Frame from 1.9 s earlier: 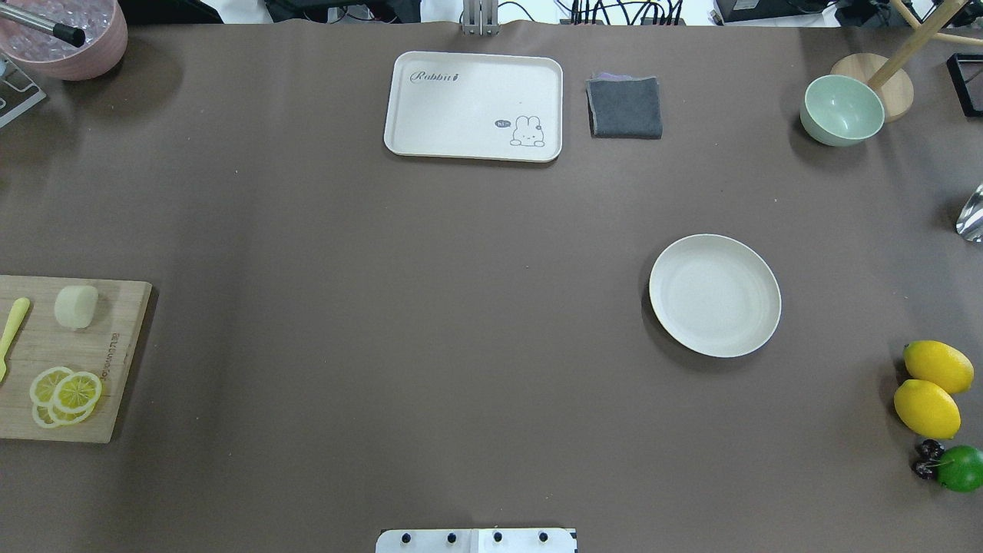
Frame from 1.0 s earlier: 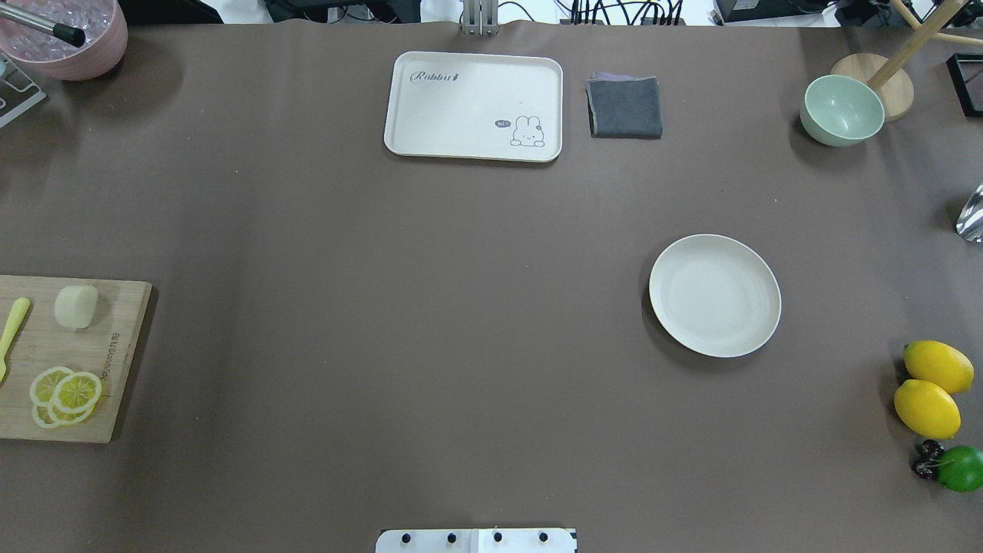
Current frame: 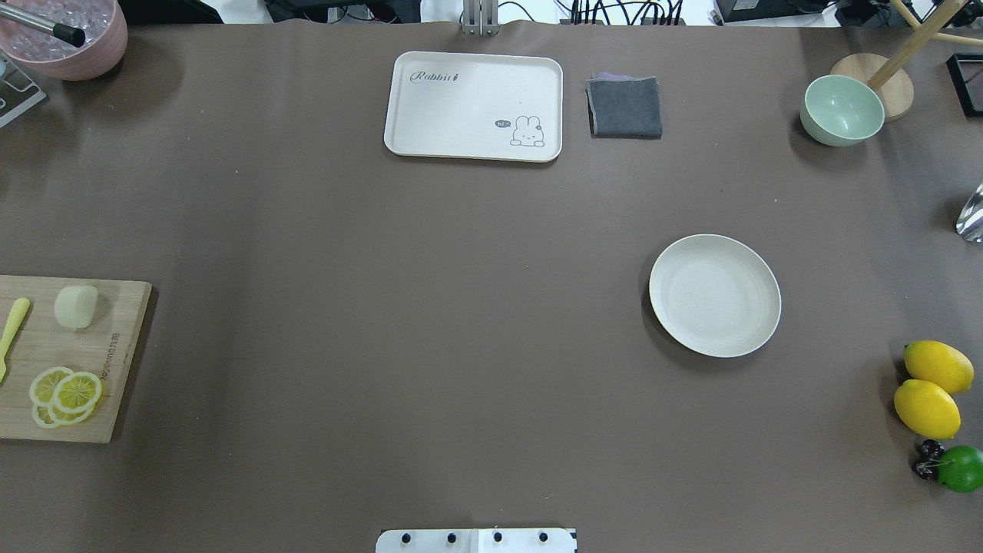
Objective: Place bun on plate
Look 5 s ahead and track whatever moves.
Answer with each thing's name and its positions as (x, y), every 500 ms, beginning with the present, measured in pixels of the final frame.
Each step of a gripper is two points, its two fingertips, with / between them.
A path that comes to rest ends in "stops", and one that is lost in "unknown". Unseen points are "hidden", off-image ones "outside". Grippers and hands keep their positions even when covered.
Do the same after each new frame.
round white plate: (714, 295) (714, 295) (714, 295) (714, 293) (713, 291) (708, 287) (657, 273) (582, 282) (493, 305) (465, 315) (463, 318)
robot's left gripper: outside outside outside outside outside outside outside outside (16, 222)/(70, 225) (71, 257)/(126, 256) (44, 288)/(102, 289)
robot's right gripper: outside outside (881, 271)/(929, 270) (787, 279)/(832, 281) (759, 286)/(794, 287) (766, 287)/(769, 288) (732, 272)/(734, 273) (622, 281)/(624, 282) (550, 313)/(553, 314) (528, 322)/(530, 322) (522, 322)/(527, 324)

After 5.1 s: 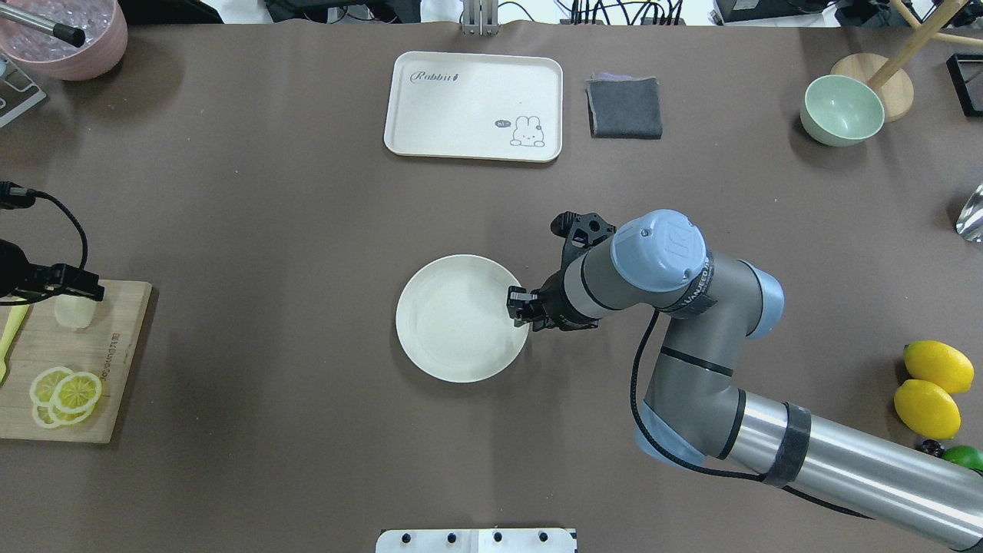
pale white bun: (77, 306) (77, 306) (78, 305) (97, 289) (164, 266) (303, 270) hidden hidden hidden (465, 315) (465, 315)
robot's left gripper: (42, 291)/(100, 292) (45, 312)/(99, 315) (54, 313)/(94, 316) (83, 305)/(89, 306) (146, 265)/(152, 265) (316, 283)/(323, 283) (442, 322)/(448, 322) (470, 320)/(477, 319) (450, 318)/(498, 314) (337, 267)/(401, 272) (111, 208)/(173, 229)
robot's right gripper: (520, 322)/(529, 324) (501, 315)/(549, 327) (499, 309)/(551, 324) (511, 294)/(563, 311) (627, 239)/(677, 254) (765, 212)/(813, 216) (859, 220)/(905, 215) (891, 230)/(938, 224) (897, 230)/(943, 224) (918, 224)/(965, 218) outside

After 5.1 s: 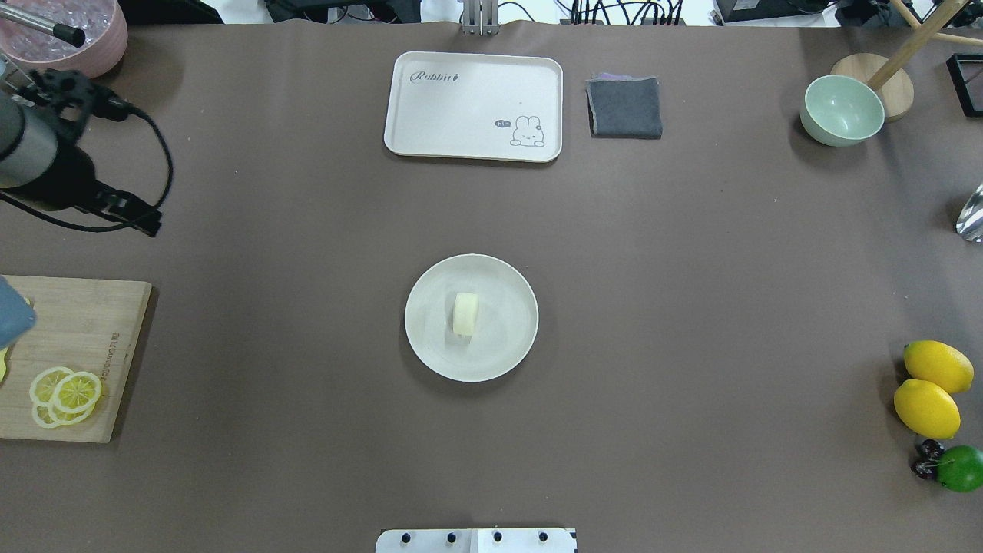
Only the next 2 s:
robot's left gripper: (85, 205)/(148, 228) outside outside outside outside

